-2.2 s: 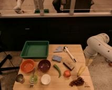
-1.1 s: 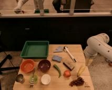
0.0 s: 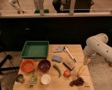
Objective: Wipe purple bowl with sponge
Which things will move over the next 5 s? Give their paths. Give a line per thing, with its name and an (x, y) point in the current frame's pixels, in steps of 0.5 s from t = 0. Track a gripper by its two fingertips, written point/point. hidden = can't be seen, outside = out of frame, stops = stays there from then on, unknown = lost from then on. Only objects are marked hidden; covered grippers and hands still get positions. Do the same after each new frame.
robot's right gripper: (85, 64)/(83, 52) (78, 62)/(80, 51) (76, 62)/(79, 51) (76, 62)/(79, 51) (69, 63)/(72, 53) (61, 65)/(63, 55) (61, 65)/(64, 55) (61, 64)/(63, 54) (60, 63)/(62, 53) (59, 63)/(60, 54) (58, 63)/(59, 54)

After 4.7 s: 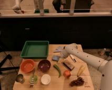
blue sponge: (57, 58) (57, 58) (57, 58) (57, 57) (54, 58) (50, 58) (45, 62) (43, 65) (44, 65) (44, 65) (45, 64)
robot's right gripper: (58, 63)/(60, 53) (58, 63)/(59, 54) (58, 61)/(59, 56) (58, 58)/(58, 57) (58, 56)/(58, 56) (53, 58)/(53, 57) (47, 61)/(47, 60) (45, 64)/(44, 63) (46, 64)/(46, 63) (46, 64)/(46, 63) (48, 63)/(48, 62)

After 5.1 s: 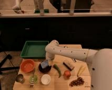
blue sponge: (45, 64) (43, 63) (41, 63) (40, 65) (42, 65) (42, 63) (41, 61) (39, 63) (39, 66) (40, 67) (42, 66)
purple bowl: (45, 67) (44, 66) (43, 66) stops
robot's right gripper: (48, 63)/(47, 62) (45, 61)/(45, 60) (43, 62)/(43, 61) (43, 64)/(42, 63) (46, 63)/(45, 63) (46, 61)/(46, 61) (44, 60)/(43, 59) (41, 60)/(40, 60) (41, 64)/(41, 64) (44, 65)/(43, 65) (45, 65)/(45, 64)

